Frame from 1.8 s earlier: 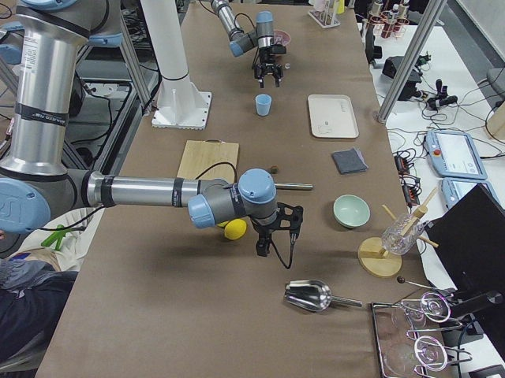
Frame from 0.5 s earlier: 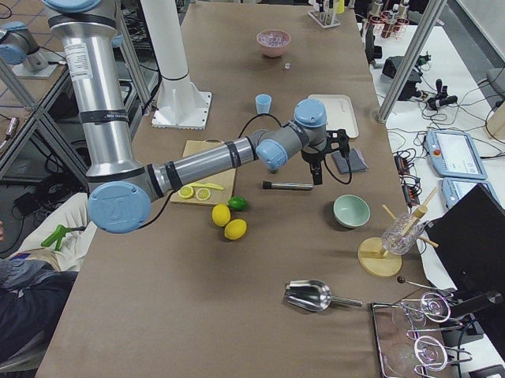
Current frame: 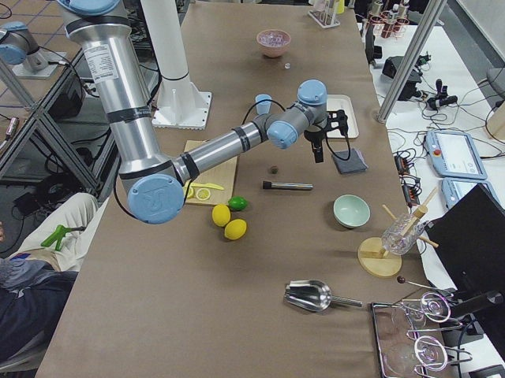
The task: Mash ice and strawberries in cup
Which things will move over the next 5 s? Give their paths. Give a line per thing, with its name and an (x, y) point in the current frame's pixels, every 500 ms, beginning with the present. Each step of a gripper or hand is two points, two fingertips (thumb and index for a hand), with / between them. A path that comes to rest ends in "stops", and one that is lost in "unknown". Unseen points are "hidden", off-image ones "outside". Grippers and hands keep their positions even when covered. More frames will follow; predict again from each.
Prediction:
small dark strawberry: (274, 169) (274, 169) (274, 169) (274, 169) (276, 167) (278, 165) (280, 154) (281, 133) (283, 112) (280, 101) (271, 100)
robot's right gripper: (315, 142)/(319, 162) (293, 147)/(296, 164) (277, 157)/(282, 173) (271, 161)/(275, 175) (269, 163)/(273, 176) (273, 167)/(275, 172) (280, 153)/(282, 158) (287, 126)/(289, 131) (286, 107)/(288, 112) (275, 95)/(278, 99) (264, 94)/(267, 99)

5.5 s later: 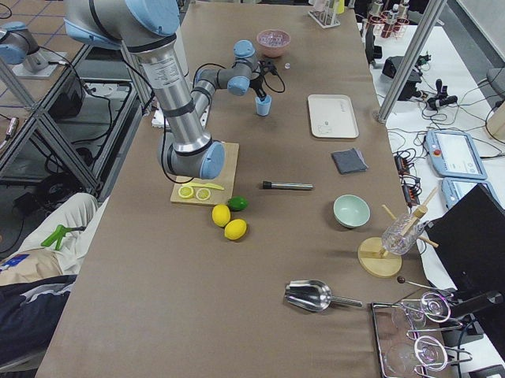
steel muddler with black tip: (287, 186) (287, 186) (287, 186) (287, 186) (287, 186) (287, 186) (287, 186) (287, 186) (289, 183) (296, 175) (302, 166)
robot's right gripper: (260, 97)/(263, 101) (259, 97)/(264, 103) (262, 92)/(270, 104) (286, 105)/(294, 119) (305, 127)/(309, 144) (311, 162)/(311, 178) (305, 174)/(306, 190) (301, 181)/(302, 196) (299, 183)/(300, 195) (300, 187)/(300, 192) (311, 174)/(312, 179)

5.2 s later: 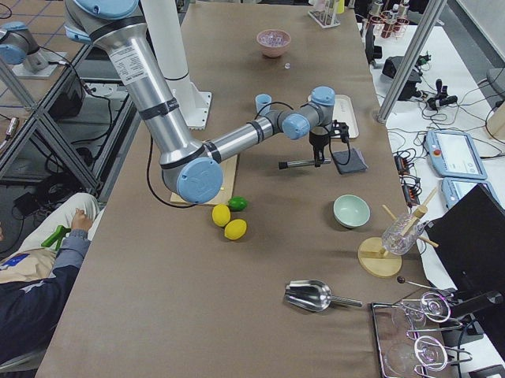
steel muddler with black tip: (305, 163) (316, 133) (309, 113) (301, 93) (292, 74) (283, 73) (275, 75) (271, 78) (270, 80) stops
person's hand: (77, 209)/(83, 210) (59, 205)/(65, 205) outside outside outside outside outside outside outside outside outside
robot's right gripper: (316, 163)/(317, 167) (329, 128)/(331, 133) (326, 99)/(328, 103) (313, 75)/(315, 79) (301, 63)/(303, 68) (285, 60)/(287, 64) (279, 65)/(281, 69) (276, 69)/(277, 73) (275, 74)/(277, 78) stops

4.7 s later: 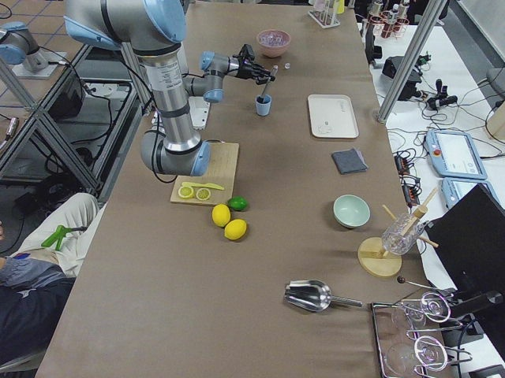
steel muddler with black tip: (268, 84) (269, 80) (271, 78) (272, 81) (274, 85) (286, 89) (299, 93) (303, 131) (306, 169) (302, 172) (299, 175)
robot's right gripper: (274, 76)/(275, 80) (274, 75)/(276, 79) (277, 67)/(279, 71) (279, 73)/(280, 77) (278, 75)/(279, 78) (284, 66)/(287, 70) (310, 79)/(313, 83) (323, 119)/(325, 124) (319, 167)/(320, 172) (313, 182)/(313, 188) (311, 174)/(311, 179)

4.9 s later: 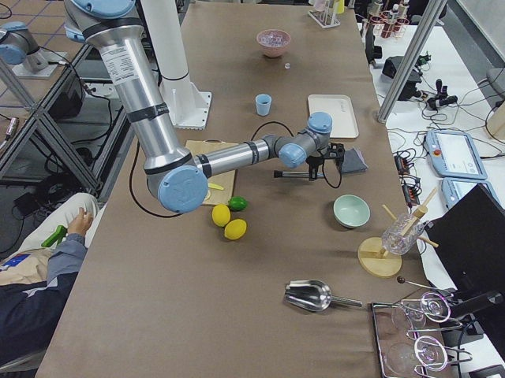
steel muddler with black tip: (299, 175) (295, 178) (292, 181) stops
green-handled reacher tool: (58, 235) (58, 234) (57, 233) (57, 231) (59, 227) (61, 223) (64, 220) (71, 219) (79, 218) (85, 218) (85, 219)
person's hand: (81, 209)/(88, 212) (73, 215)/(81, 218) (66, 221)/(75, 223) (66, 220)/(75, 221) (60, 219)/(71, 219) (53, 220)/(68, 215) (47, 221)/(66, 212) (53, 221)/(71, 213) (65, 221)/(81, 215) (73, 222)/(87, 218) (71, 225)/(85, 221)
robot's left gripper: outside outside outside outside outside outside outside outside outside outside/(327, 1) outside/(327, 3)
robot's right gripper: (312, 175)/(312, 181) (306, 179)/(306, 184) (303, 181)/(304, 186) (305, 174)/(306, 188) (317, 164)/(318, 183) (336, 178)/(343, 198) (336, 186)/(346, 206) (325, 178)/(335, 198) (321, 183)/(331, 202) (324, 192)/(334, 212) (327, 193)/(336, 213)

